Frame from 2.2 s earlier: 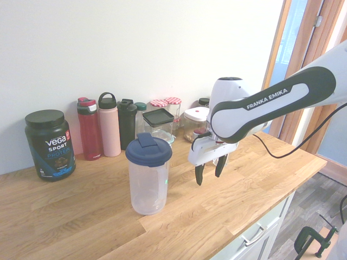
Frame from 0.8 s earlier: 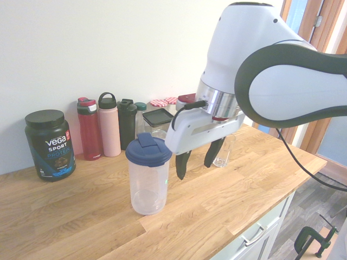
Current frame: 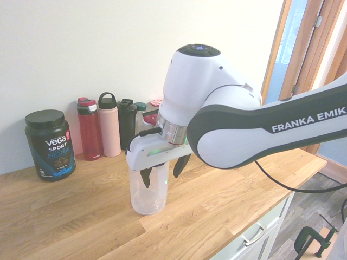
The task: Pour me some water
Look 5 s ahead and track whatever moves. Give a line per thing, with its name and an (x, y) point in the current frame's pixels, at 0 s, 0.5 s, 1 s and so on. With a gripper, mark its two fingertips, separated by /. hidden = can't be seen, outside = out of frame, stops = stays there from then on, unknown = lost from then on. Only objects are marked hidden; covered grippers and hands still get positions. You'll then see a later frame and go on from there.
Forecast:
clear pitcher with blue lid: (149, 174) (149, 174) (149, 174) (163, 165) (179, 156) (200, 146) (242, 137) (277, 137) (265, 124) (253, 123) (247, 122)
robot gripper: (147, 188)/(176, 178) (151, 187)/(171, 179) (154, 186)/(167, 181) (172, 174)/(182, 170) (192, 161)/(201, 157) (218, 147)/(224, 144) (262, 135)/(264, 133) (297, 129)/(294, 127) (281, 114)/(278, 113) (265, 113)/(262, 111) (258, 112)/(255, 111)

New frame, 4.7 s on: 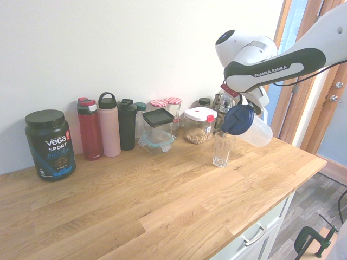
clear pitcher with blue lid: (247, 125) (247, 120) (247, 118) (249, 118) (250, 118) (253, 118) (265, 117) (244, 125) (184, 139) (155, 153) (145, 159)
robot gripper: (259, 115)/(255, 113) (258, 110)/(254, 109) (257, 110)/(253, 108) (261, 112)/(258, 110) (265, 113)/(264, 111) (270, 115)/(269, 113) (283, 116)/(283, 114) (262, 124)/(265, 122) (199, 144)/(206, 141) (164, 158)/(172, 155) (151, 167)/(161, 163)

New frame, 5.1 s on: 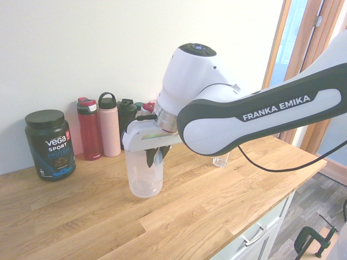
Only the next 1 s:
robot gripper: (150, 168)/(160, 164) (146, 170)/(157, 166) (144, 173)/(159, 168)

